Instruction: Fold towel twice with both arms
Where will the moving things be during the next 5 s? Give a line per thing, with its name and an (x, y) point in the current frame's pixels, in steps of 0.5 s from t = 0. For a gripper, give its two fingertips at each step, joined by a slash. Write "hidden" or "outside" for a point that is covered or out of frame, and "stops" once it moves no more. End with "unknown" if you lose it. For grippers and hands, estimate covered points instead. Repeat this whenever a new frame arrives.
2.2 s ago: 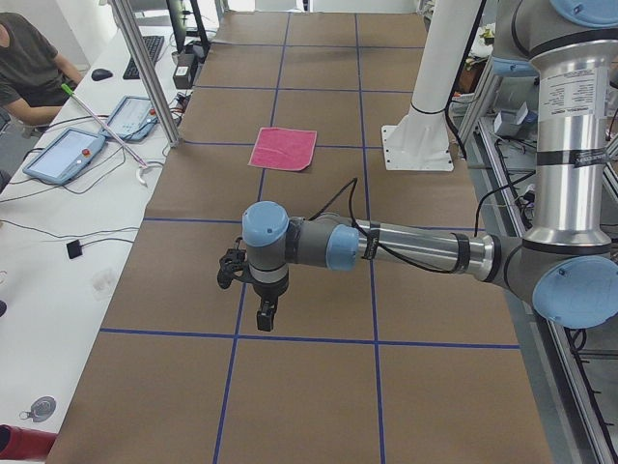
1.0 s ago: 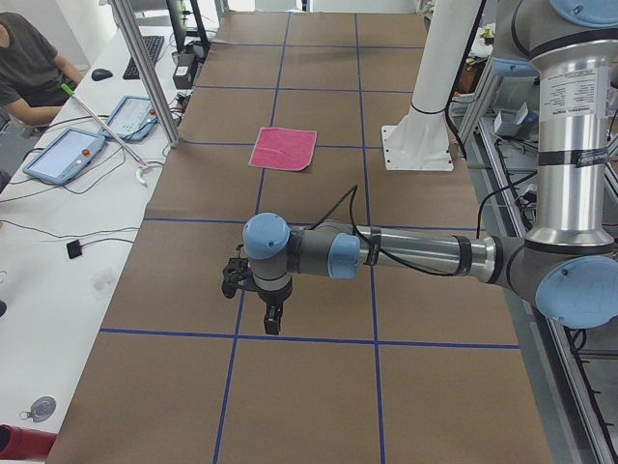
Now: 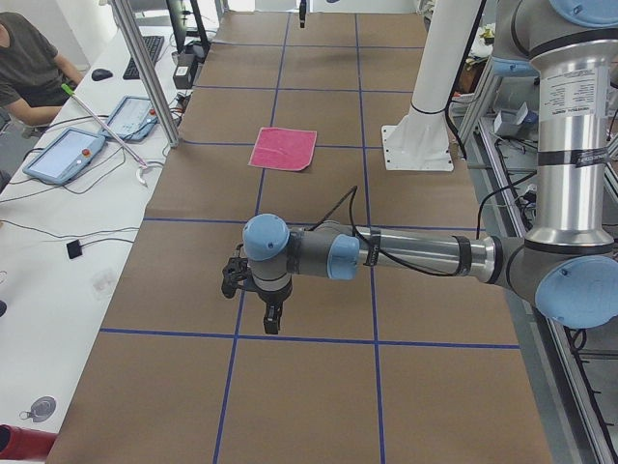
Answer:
robot's right gripper: (305, 24)/(305, 17) (305, 40)/(305, 35) (301, 56)/(303, 51) (303, 88)/(309, 82) (313, 115)/(319, 109) (311, 127)/(318, 121) (310, 130)/(317, 125) (310, 131)/(316, 126) (311, 132)/(317, 128) stops

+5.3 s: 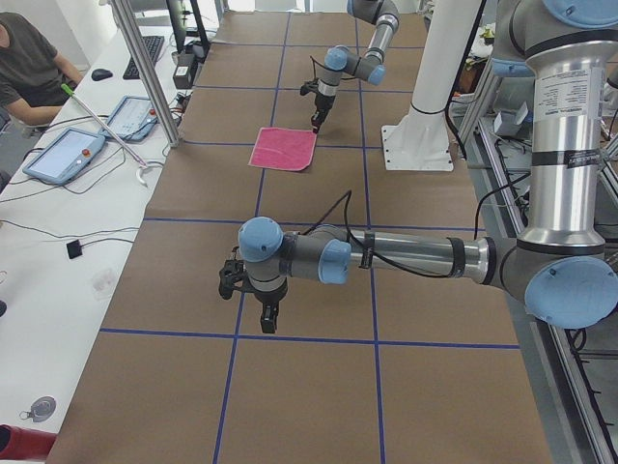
robot's left gripper: (272, 326)/(277, 294) (265, 311)/(268, 279) (259, 262)/(258, 234) (270, 211)/(263, 188) (291, 181)/(282, 161) (307, 168)/(297, 149) (319, 163)/(309, 147) (322, 160)/(312, 145) (320, 157)/(313, 146) (320, 159)/(314, 150) (320, 160)/(315, 153)
robot's right gripper: (315, 131)/(315, 131) (316, 127)/(316, 127) (318, 120)/(318, 120) stops

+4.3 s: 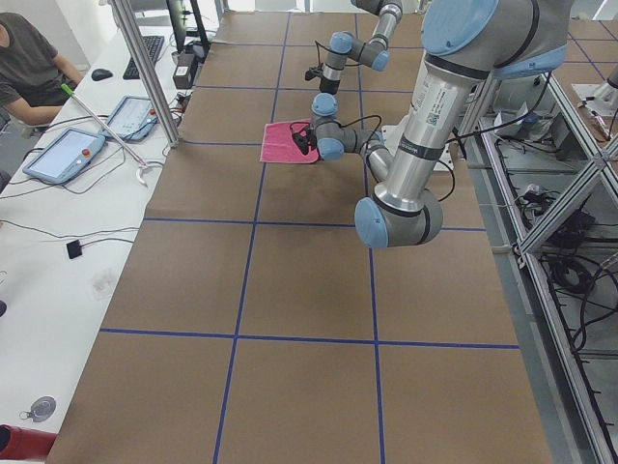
pink and grey towel: (292, 142) (292, 142) (292, 142) (292, 142) (292, 142) (297, 141) (303, 140) (305, 140) (307, 140) (303, 140) (299, 140)
robot's left gripper: (320, 158)/(313, 149) (320, 160)/(315, 152) (320, 159)/(316, 154) (319, 158)/(316, 155) (319, 155)/(319, 155) (325, 148)/(325, 148) (329, 145)/(329, 145) (331, 146)/(331, 146) (332, 147)/(332, 147) (319, 146)/(319, 146) (303, 145)/(303, 145)
robot's right gripper: (320, 118)/(320, 118) (320, 118)/(320, 118) (320, 118)/(320, 118) (320, 118)/(320, 118) (320, 118)/(320, 118) (321, 116)/(321, 116) (326, 112)/(326, 112) (331, 112)/(331, 112) (334, 113)/(335, 112) (323, 109)/(323, 109) (312, 111)/(312, 111)

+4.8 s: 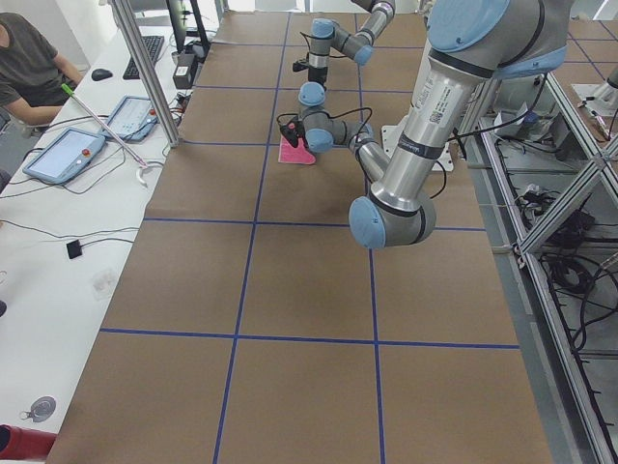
robot's left gripper: (308, 146)/(308, 146) (296, 147)/(296, 147) (292, 151)/(292, 151) (290, 151)/(290, 151) (284, 151)/(284, 151) (282, 152)/(282, 152) (282, 153)/(282, 153) (282, 153)/(282, 153) (283, 154)/(282, 153) (287, 157)/(277, 144) (292, 159)/(280, 147)
robot's right gripper: (314, 110)/(315, 110) (304, 113)/(304, 113) (294, 117)/(294, 116) (292, 117)/(292, 117) (291, 118)/(292, 117) (291, 117)/(291, 117) (290, 117)/(291, 117) (290, 118)/(290, 118) (287, 119)/(292, 117) (283, 117)/(296, 111) (281, 113)/(295, 108)

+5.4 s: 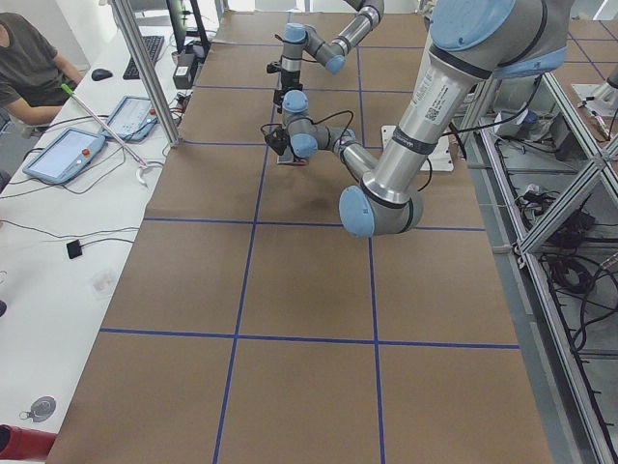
pink and grey towel: (293, 143) (293, 143) (293, 143) (293, 143) (293, 143) (292, 143) (291, 143) (291, 143) (286, 144) (281, 146) (275, 148)
robot's left gripper: (299, 160)/(289, 150) (305, 159)/(296, 151) (310, 159)/(301, 151) (312, 160)/(304, 153) (311, 160)/(305, 155) (310, 161)/(305, 157) (307, 158)/(307, 158) (304, 155)/(304, 155) (292, 155)/(292, 155) (275, 156)/(275, 156) (259, 156)/(259, 156)

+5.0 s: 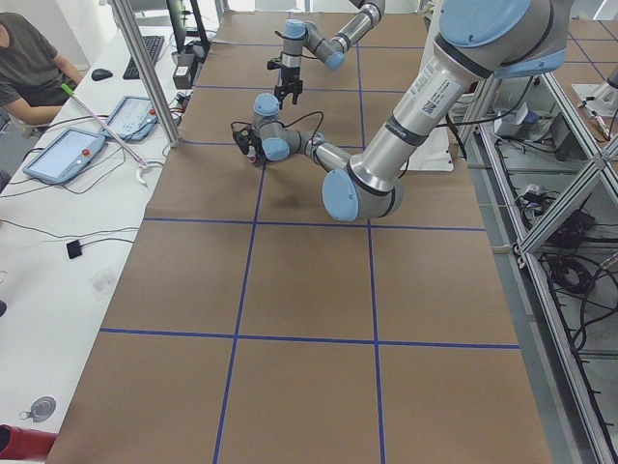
robot's left gripper: (260, 156)/(260, 156) (252, 157)/(249, 150) (257, 158)/(249, 141) (280, 153)/(271, 141) (300, 149)/(293, 142) (308, 151)/(302, 144) (308, 149)/(302, 142) (307, 150)/(302, 143) (306, 149)/(301, 143) (304, 148)/(300, 143) (302, 141)/(302, 141)
robot's right gripper: (281, 107)/(294, 103) (281, 107)/(294, 102) (281, 107)/(294, 102) (276, 99)/(289, 95) (272, 93)/(286, 89) stops

